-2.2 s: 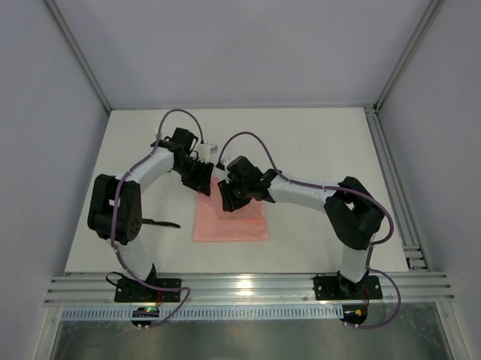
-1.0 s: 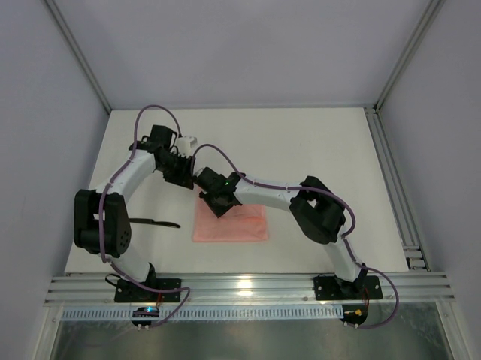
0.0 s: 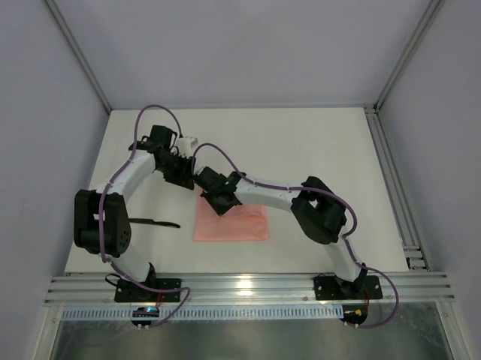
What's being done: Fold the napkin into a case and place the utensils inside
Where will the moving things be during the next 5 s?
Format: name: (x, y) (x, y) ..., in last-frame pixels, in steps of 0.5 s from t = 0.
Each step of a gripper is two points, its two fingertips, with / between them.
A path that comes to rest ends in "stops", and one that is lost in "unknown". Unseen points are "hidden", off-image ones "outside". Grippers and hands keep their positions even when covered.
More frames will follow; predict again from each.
robot's left gripper: (186, 186)/(194, 188) (186, 186)/(194, 189) (186, 187)/(193, 189) (185, 191)/(193, 193) (186, 195)/(193, 198) (188, 199)/(195, 201) (188, 199)/(195, 200) (188, 198)/(195, 200) (189, 202)/(194, 203) (192, 205)/(196, 206) (192, 205)/(196, 206)
robot's right gripper: (221, 210)/(221, 210) (227, 204)/(227, 204) (238, 191)/(242, 189) (257, 168)/(272, 163) (226, 200)/(234, 192) (219, 213)/(224, 208) (223, 217)/(226, 214) (224, 214)/(224, 214) (212, 220)/(212, 220) (200, 233)/(200, 233) (197, 237)/(197, 237)

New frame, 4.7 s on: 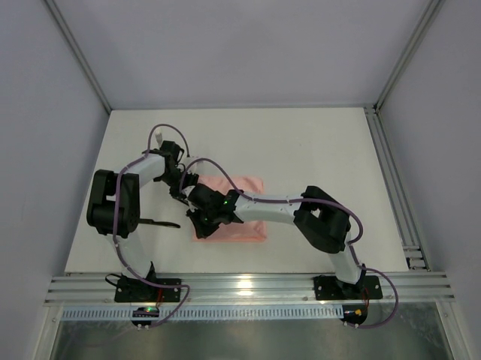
robot's left gripper: (192, 205)/(196, 206) (192, 205)/(196, 206) (192, 205)/(196, 206) (189, 204)/(193, 205) (181, 198)/(186, 200) (190, 183)/(197, 187) (193, 184)/(199, 186) (194, 180)/(199, 182) (196, 206)/(199, 214) (199, 229)/(197, 238) (197, 233)/(195, 239)
robot's right gripper: (199, 236)/(199, 236) (197, 237)/(197, 237) (198, 239)/(198, 239) (189, 239)/(197, 232) (207, 214)/(213, 210) (244, 227)/(251, 225) (249, 231)/(254, 230) (244, 228)/(250, 226) (246, 197)/(251, 196) (247, 191)/(252, 191) (247, 192)/(251, 192)

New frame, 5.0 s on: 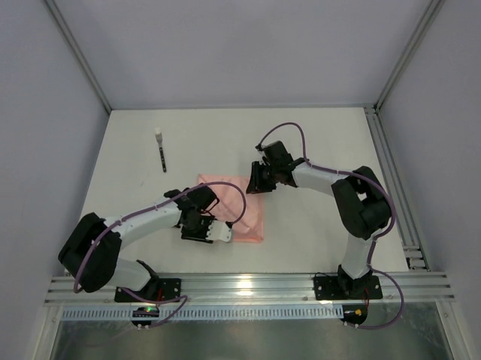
robot's right gripper: (247, 192)/(251, 192) (249, 195)/(252, 195) (251, 196)/(255, 196) (251, 195)/(256, 195) (257, 212)/(265, 209) (260, 238)/(264, 228) (253, 241)/(256, 234) (257, 245)/(261, 239) (260, 239)/(260, 239) (262, 234)/(262, 234) (248, 234)/(249, 233)

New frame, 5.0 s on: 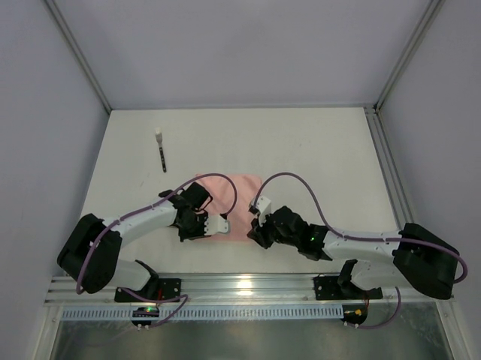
robot's left gripper: (193, 239)/(193, 239) (193, 239)/(193, 239) (201, 226)/(201, 228) (208, 202)/(208, 203) (198, 184)/(199, 184) (199, 180)/(199, 181) stops
robot's right gripper: (248, 234)/(249, 233) (244, 231)/(244, 231) (243, 231)/(243, 231) (242, 231)/(242, 231) (242, 232)/(242, 232) (238, 227)/(238, 227) (209, 203)/(209, 203) (216, 206)/(216, 206) (237, 224)/(237, 224) (250, 238)/(250, 238) (260, 242)/(261, 242)

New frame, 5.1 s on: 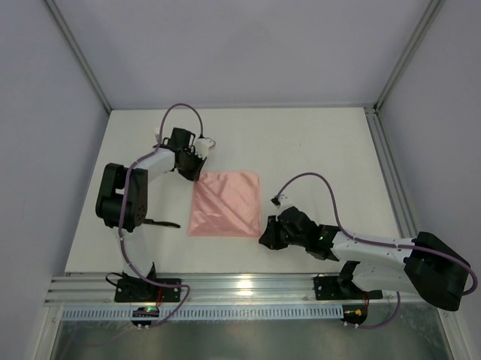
robot's left gripper: (198, 178)/(198, 179) (197, 178)/(201, 181) (202, 182)/(209, 190) (206, 217)/(209, 233) (206, 225)/(207, 241) (207, 227)/(207, 230) (207, 232)/(207, 232) (208, 229)/(208, 229) (206, 233)/(206, 233) stops
robot's right gripper: (260, 240)/(261, 240) (259, 234)/(268, 233) (256, 232)/(264, 232) (254, 232)/(262, 233) (258, 234)/(265, 235) (259, 234)/(266, 234) (258, 217)/(265, 212) (253, 239)/(257, 227) (245, 254)/(247, 240) (234, 245)/(237, 232) (237, 234)/(237, 234)

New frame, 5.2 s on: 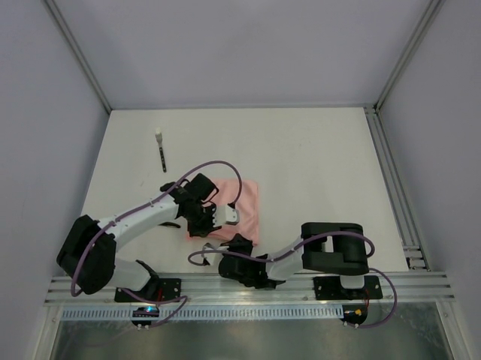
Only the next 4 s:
pink napkin: (225, 209) (219, 214) (214, 214) (211, 214) stops
robot's left gripper: (205, 234)/(205, 236) (189, 223)/(192, 234) (191, 222)/(194, 233) (192, 220)/(195, 246) (192, 228)/(191, 254) (187, 233)/(187, 237) (192, 220)/(192, 223) (189, 230)/(190, 249) (193, 232)/(193, 232)
robot's right gripper: (237, 234)/(237, 234) (233, 239)/(233, 239) (229, 238)/(229, 238) (225, 241)/(225, 241) (223, 240)/(223, 240) (225, 239)/(225, 239) (229, 241)/(229, 241) stops

